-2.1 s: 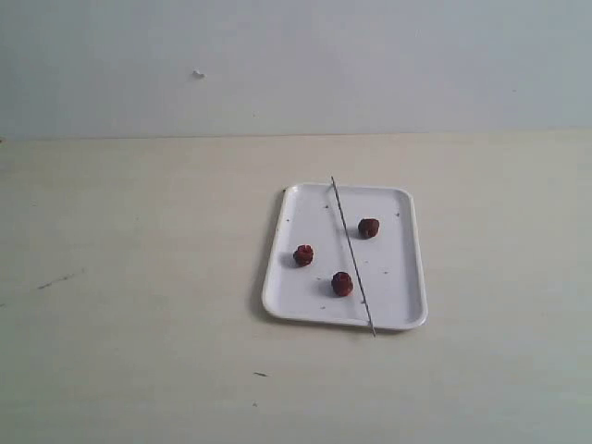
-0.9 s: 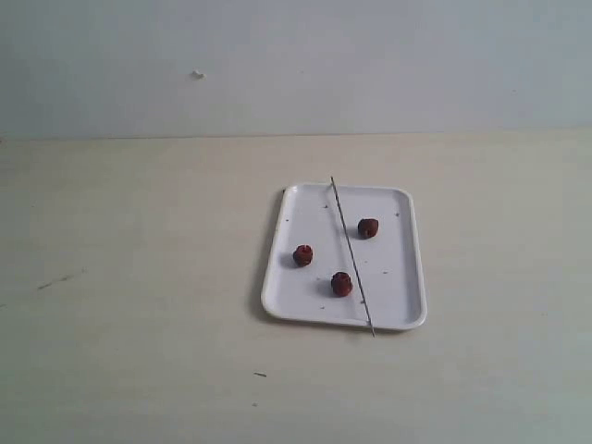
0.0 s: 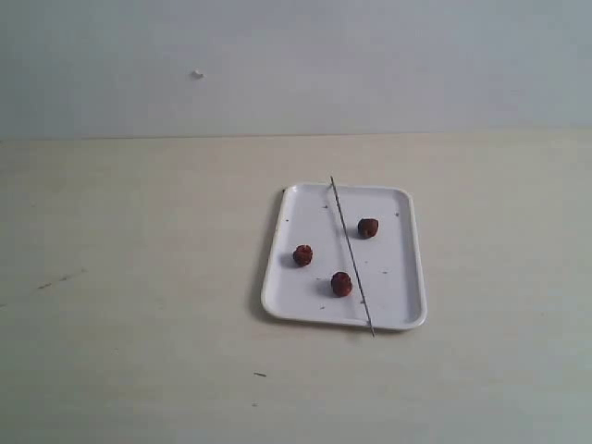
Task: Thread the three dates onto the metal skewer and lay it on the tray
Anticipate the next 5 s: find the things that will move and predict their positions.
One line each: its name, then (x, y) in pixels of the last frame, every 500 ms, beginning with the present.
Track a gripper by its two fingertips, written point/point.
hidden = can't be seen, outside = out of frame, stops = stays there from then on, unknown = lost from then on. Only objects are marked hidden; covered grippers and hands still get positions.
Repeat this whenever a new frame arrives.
thin metal skewer: (353, 255) (353, 255) (353, 255) (353, 255) (360, 255) (371, 218) (389, 110) (438, 84) (441, 86) (436, 95) (431, 109)
robot's left gripper: outside outside outside outside outside outside outside outside (208, 59)/(212, 61) (95, 150)/(96, 155) (275, 185)/(274, 220)
robot's right gripper: outside (424, 261)/(425, 261) (357, 292)/(377, 291) (351, 301)/(376, 297) (357, 300)/(374, 298) (382, 282)/(384, 282) (414, 128)/(415, 127) (453, 132)/(454, 131) (461, 137)/(463, 136) (456, 140)/(458, 139) (458, 157)/(459, 157)

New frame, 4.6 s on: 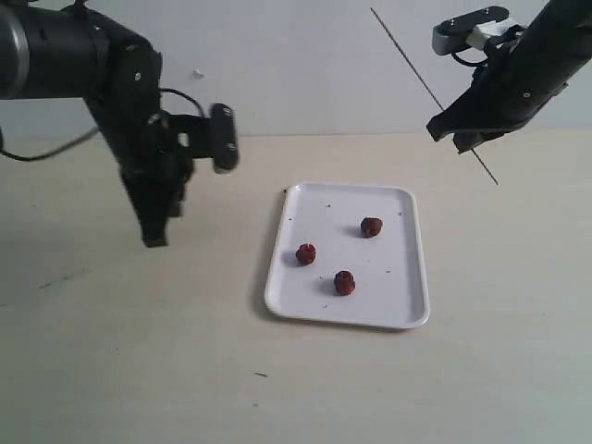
thin metal skewer: (435, 96) (430, 112) (419, 138) (419, 142) (419, 147) (419, 152) (417, 160) (375, 181) (352, 185) (351, 176) (347, 164)
robot's left gripper: (164, 202)/(164, 208) (287, 199)/(285, 233) (303, 219)/(299, 251) (303, 225)/(298, 256) (315, 240)/(308, 272) (312, 240)/(306, 270) (289, 190)/(293, 208) (228, 98)/(234, 101) (226, 107)/(232, 110) (234, 110)/(240, 113) (255, 115)/(262, 118)
robot's right gripper: (457, 146)/(459, 146) (458, 159)/(459, 159) (454, 182)/(455, 181) (455, 197)/(456, 196) (455, 196)/(456, 196) (454, 194)/(456, 193) (454, 195)/(455, 194) (423, 236)/(423, 235) (407, 221)/(407, 220) (405, 216)/(406, 215) (399, 206)/(399, 205)

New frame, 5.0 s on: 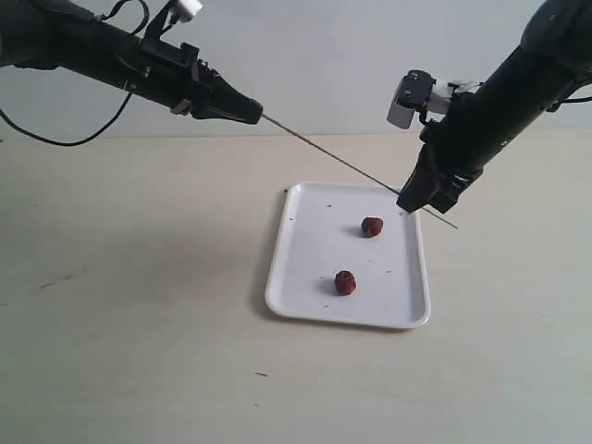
thin metal skewer: (347, 164) (352, 159) (352, 147) (368, 124) (403, 106) (414, 104) (420, 103) (417, 107) (405, 127) (376, 172) (360, 182)
dark red date: hidden hidden hidden (323, 80) (361, 60) (372, 56) (379, 54) (376, 58) (359, 81) (321, 136) (305, 150)
dark red date: (344, 283) (344, 283) (344, 283) (344, 283) (344, 283) (344, 283) (344, 283) hidden (270, 162) (231, 118) (234, 105)
robot's left gripper: (255, 115)/(262, 118) (286, 116)/(294, 120) (307, 118)/(316, 123) (277, 102)/(298, 111) (285, 181)/(319, 199) (328, 245)/(375, 275) (325, 269)/(364, 296) (329, 275)/(348, 290) (270, 166)/(287, 167) (203, 104)/(214, 96) (241, 108)/(252, 100)
robot's right gripper: (399, 206)/(399, 205) (402, 207)/(402, 206) (400, 206)/(401, 205) (401, 182)/(401, 182) (449, 155)/(450, 154) (451, 158)/(452, 157) (450, 159)/(451, 158) (450, 159)/(451, 158) (440, 179)/(441, 178) (419, 233)/(420, 232) (413, 229)/(413, 228)

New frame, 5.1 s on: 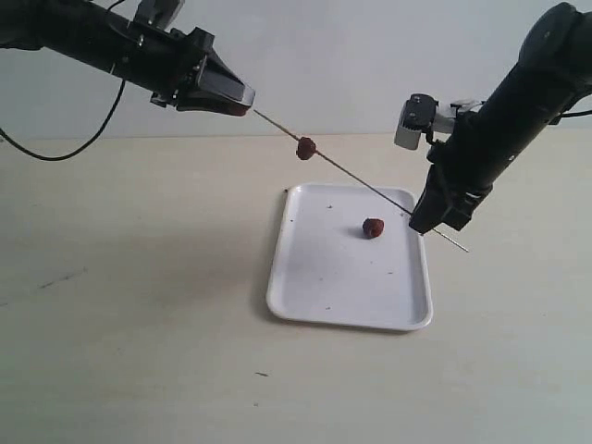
thin metal skewer: (359, 179) (353, 177) (346, 170) (344, 165) (344, 159) (382, 146) (440, 138) (458, 132) (454, 130) stops
dark red date: (305, 148) (301, 146) (292, 134) (298, 131) (302, 125) (347, 112) (409, 100) (432, 92) (428, 91) stops
dark red date: (240, 106) (243, 107) (264, 113) (283, 118) (291, 113) (339, 100) (404, 89) (427, 80) (425, 79) stops
dark red date: (373, 228) (373, 228) (373, 228) (373, 228) (373, 228) (373, 228) (373, 228) (373, 228) (373, 228) hidden (344, 196)
robot's left gripper: (242, 109)/(254, 100) (246, 110)/(257, 101) (266, 115)/(278, 107) (293, 122)/(305, 116) (290, 123)/(306, 115) (276, 129)/(310, 126) (328, 203)/(380, 217) (364, 225)/(417, 231) (367, 227)/(409, 230) (370, 229)/(397, 231) (337, 209)/(360, 209)
robot's right gripper: (413, 229)/(413, 228) (408, 228)/(409, 227) (396, 223)/(396, 222) (386, 216)/(387, 215) (384, 214)/(384, 213) (413, 188)/(413, 187) (489, 188)/(490, 188) (473, 183)/(475, 183) stops

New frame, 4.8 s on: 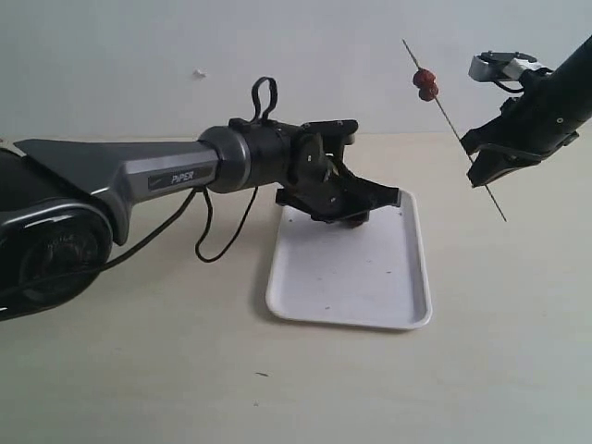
thin metal skewer: (454, 130) (448, 137) (401, 188) (376, 228) (370, 234) (371, 234) (371, 235) (372, 235) (372, 234) (373, 230) (368, 222)
dark red date: (428, 91) (421, 98) (369, 146) (341, 188) (331, 193) (332, 194) (332, 195) (333, 195) (335, 194) (337, 187) (336, 178)
dark red date: (425, 79) (416, 86) (364, 134) (335, 176) (325, 181) (325, 182) (325, 183) (326, 184) (327, 183) (330, 175) (331, 166)
dark red date: (353, 218) (329, 164) (294, 121) (296, 125) (295, 144) (295, 145) (295, 145) (295, 146) (297, 144) (310, 143) (315, 136)
robot's left gripper: (347, 218)/(371, 218) (321, 165)/(344, 163) (285, 121)/(307, 116) (287, 124)/(309, 120) (287, 140)/(309, 139) (287, 141)/(309, 139) (287, 139)/(309, 138) (286, 144)/(308, 143) (288, 142)/(310, 140) (307, 144)/(329, 144) (311, 136)/(334, 137)
robot's right gripper: (470, 183)/(472, 183) (465, 189)/(466, 189) (418, 236)/(419, 237) (397, 278)/(398, 278) (392, 284)/(393, 284) (393, 284)/(394, 284) (395, 286)/(395, 286) (395, 286)/(396, 286) (395, 285)/(396, 285) (391, 280)/(392, 280) (383, 273)/(384, 273)

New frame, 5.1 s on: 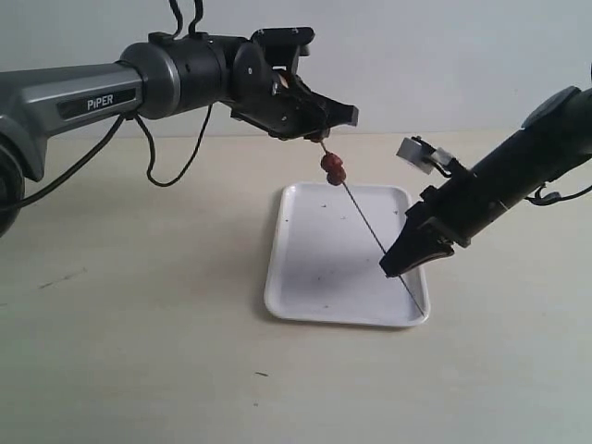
thin metal skewer: (366, 220) (355, 192) (354, 180) (359, 197) (367, 228) (372, 246) (377, 265) stops
dark red date: (336, 176) (341, 168) (350, 179) (357, 200) (363, 227) (368, 242) (373, 258) stops
dark red date: (331, 164) (337, 156) (347, 165) (356, 186) (363, 214) (368, 230) (373, 245) stops
dark red date: (315, 134) (329, 140) (339, 147) (347, 164) (357, 192) (362, 208) (367, 223) stops
robot's left gripper: (312, 134)/(335, 135) (321, 136)/(344, 138) (329, 145)/(359, 148) (306, 142)/(345, 146) (288, 102)/(319, 108) (284, 117)/(285, 117) (235, 90)/(235, 91) (32, 178)/(33, 178) outside outside outside
robot's right gripper: (380, 271)/(381, 271) (363, 245)/(364, 246) (360, 232)/(361, 232) (365, 251)/(366, 251) (355, 266)/(357, 268) (353, 273)/(376, 286) (382, 278)/(407, 284) (509, 102)/(510, 102) outside outside outside

